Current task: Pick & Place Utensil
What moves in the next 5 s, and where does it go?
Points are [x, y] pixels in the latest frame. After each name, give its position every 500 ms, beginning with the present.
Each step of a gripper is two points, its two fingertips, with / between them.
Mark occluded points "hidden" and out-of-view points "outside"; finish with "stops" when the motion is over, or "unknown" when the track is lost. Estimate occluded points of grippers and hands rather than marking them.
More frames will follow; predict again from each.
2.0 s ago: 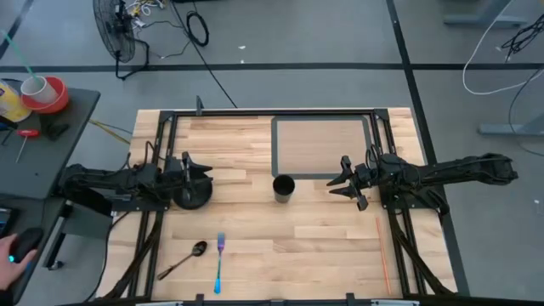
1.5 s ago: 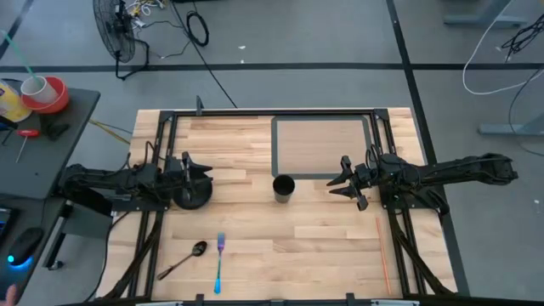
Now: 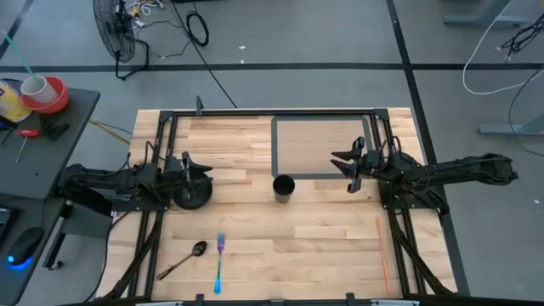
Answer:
black cup: [283, 189] [283, 189] [283, 189] [283, 189] [283, 189] [283, 189] [282, 190] [281, 190] [309, 133] [354, 109] [360, 114]
robot's right gripper: [331, 160]/[332, 154] [330, 161]/[331, 154] [318, 183]/[318, 161] [311, 191]/[311, 170] [296, 197]/[295, 176] [284, 200]/[283, 178] [282, 201]/[280, 179] [281, 197]/[280, 179] [303, 132]/[318, 121] [347, 103]/[364, 106] [355, 109]/[371, 113]

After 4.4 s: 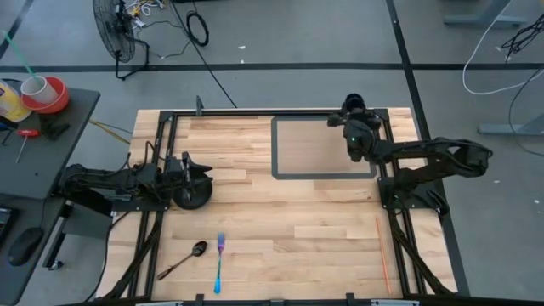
black cup: [353, 109] [359, 114] [362, 117] stops
robot's right gripper: [344, 103]/[362, 105] [354, 108]/[371, 113] [355, 111]/[371, 116] [352, 110]/[369, 115] [352, 109]/[369, 113] [352, 112]/[369, 116] [349, 115]/[367, 120] [347, 124]/[365, 128] [336, 146]/[353, 143] [291, 176]/[298, 165] [274, 205]/[272, 189]

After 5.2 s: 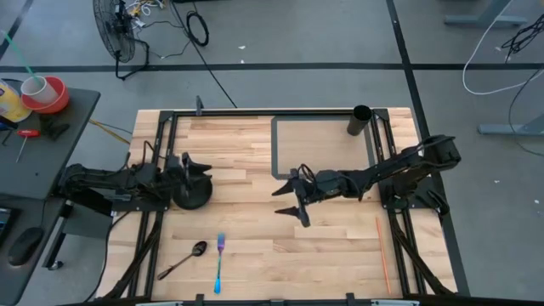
black bowl: [192, 190] [192, 190] [192, 190] [192, 190] [193, 190] [192, 190] [191, 191] [201, 189] [231, 180] [260, 175] [271, 180]
robot's left gripper: [212, 166]/[212, 174] [210, 160]/[211, 167] [219, 183]/[217, 190] [214, 200]/[218, 207] [202, 203]/[209, 210] [200, 203]/[207, 210] [203, 206]/[204, 207] [209, 208]/[209, 208] [235, 197]/[235, 197] [273, 187]/[273, 188] [273, 196]/[273, 197]
robot's right gripper: [275, 212]/[272, 196] [275, 213]/[273, 197] [275, 213]/[273, 197] [274, 208]/[273, 191] [274, 208]/[273, 191] [274, 208]/[273, 191] [274, 208]/[273, 191] [275, 213]/[274, 196] [294, 215]/[294, 197] [315, 215]/[317, 199] [316, 216]/[317, 202]

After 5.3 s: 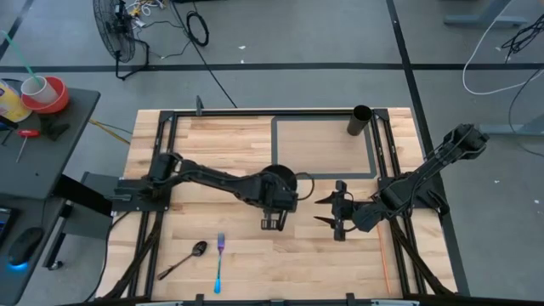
black bowl: [278, 183] [279, 184] [278, 185] [277, 185] [276, 185] [277, 185] [278, 184] [296, 167] [319, 142] stops
robot's left gripper: [277, 204]/[277, 205] [276, 204]/[276, 209] [259, 199]/[259, 210] [252, 208]/[253, 217] [258, 206]/[260, 214] stops
robot's right gripper: [314, 217]/[315, 204] [305, 222]/[305, 205] [280, 217]/[280, 200] [276, 212]/[275, 198] [277, 211]/[277, 203] [276, 208]/[276, 204] [277, 206]/[277, 205] [289, 184]/[289, 183] [307, 154]/[308, 154] stops

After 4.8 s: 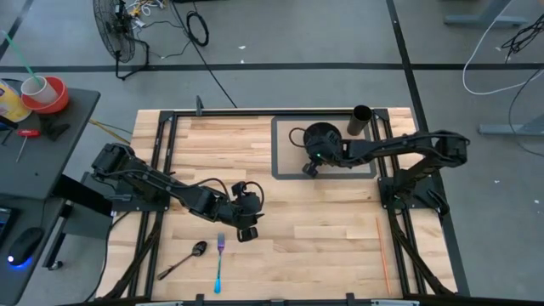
robot's right gripper: [309, 152]/[309, 151] [309, 151]/[309, 151] [308, 152]/[310, 149] [311, 153]/[315, 148] [310, 153]/[315, 147] [304, 160]/[312, 149] [313, 215]/[312, 201] [365, 235]/[355, 224] [383, 235]/[373, 225] [385, 230]/[375, 220] [381, 228]/[372, 218]

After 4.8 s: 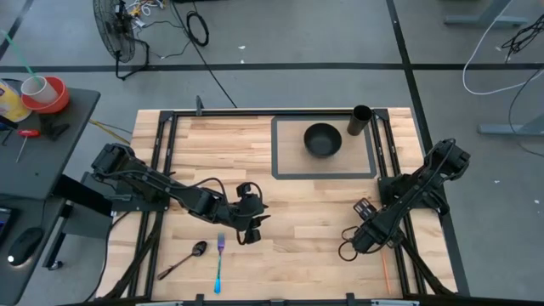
orange straw: [383, 256] [382, 256] [381, 256] [380, 256] [374, 256] [365, 253] [357, 250] [346, 250] [339, 251] [334, 238] [328, 219]
robot's right gripper: [381, 227]/[372, 217] [369, 222]/[361, 211] [378, 223]/[372, 211] [374, 227]/[365, 217] [372, 229]/[364, 220] [368, 225]/[363, 219] [369, 225]/[368, 223] [351, 243]/[346, 234] [334, 244]/[331, 238] [331, 241]/[331, 240] [325, 154]/[325, 153]

